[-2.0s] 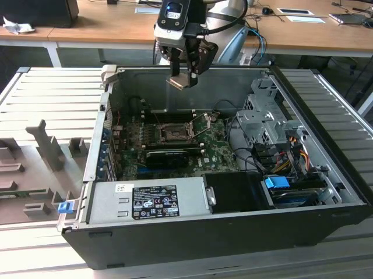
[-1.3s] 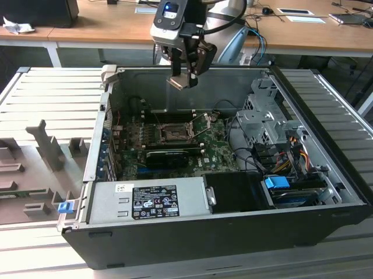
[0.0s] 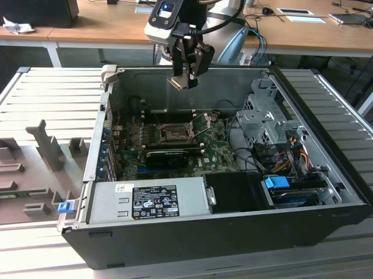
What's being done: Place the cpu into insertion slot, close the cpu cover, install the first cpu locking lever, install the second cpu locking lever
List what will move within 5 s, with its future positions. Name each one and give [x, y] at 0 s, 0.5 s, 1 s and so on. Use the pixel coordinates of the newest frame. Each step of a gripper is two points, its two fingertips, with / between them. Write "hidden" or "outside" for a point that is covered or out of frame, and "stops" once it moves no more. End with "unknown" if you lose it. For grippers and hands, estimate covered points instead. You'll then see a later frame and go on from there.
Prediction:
square silver CPU: [182, 82] [183, 82] [183, 83] [183, 83] [184, 84] [184, 84] [184, 85] [184, 86] [184, 89] [184, 92] [184, 95]
gripper: [192, 92]/[179, 81] [191, 93]/[181, 81] [191, 93]/[181, 82] [191, 94]/[182, 82] [190, 94]/[183, 82] [190, 95]/[184, 83] [190, 96]/[184, 83] [189, 97]/[185, 85] [189, 101]/[185, 88] [189, 104]/[185, 91] [189, 107]/[185, 94]

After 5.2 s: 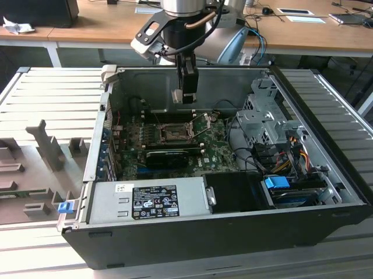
square silver CPU: [184, 96] [184, 98] [184, 101] [184, 103] [183, 106] [183, 109] [183, 111] [183, 113] [183, 115] [182, 117] [182, 119]
gripper: [189, 108]/[185, 95] [188, 111]/[185, 98] [188, 114]/[185, 101] [188, 116]/[185, 103] [188, 119]/[184, 106] [187, 121]/[184, 108] [187, 124]/[184, 111] [187, 125]/[184, 112] [187, 126]/[184, 114] [186, 129]/[183, 116] [186, 132]/[183, 119]

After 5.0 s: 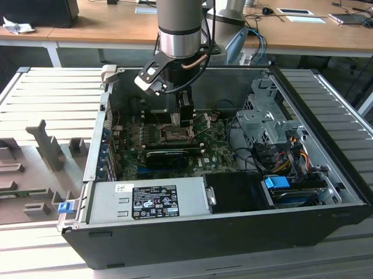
square silver CPU: [182, 119] [181, 122] [180, 124] [179, 126] [178, 128] [177, 129] [176, 130] stops
gripper: [186, 132]/[183, 119] [184, 134]/[181, 122] [183, 136]/[180, 124] [182, 138]/[179, 126] [181, 140]/[178, 128] [180, 142]/[178, 129] [180, 144]/[178, 132] stops

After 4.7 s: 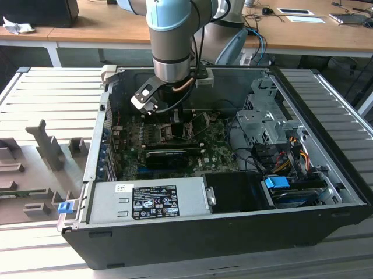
gripper: [179, 145]/[177, 132] [179, 145]/[177, 131] [179, 144]/[177, 130] [179, 144]/[177, 130] [179, 141]/[178, 132] [178, 137]/[178, 136] [178, 136]/[178, 136] [178, 135]/[178, 135] [181, 135]/[181, 135] stops

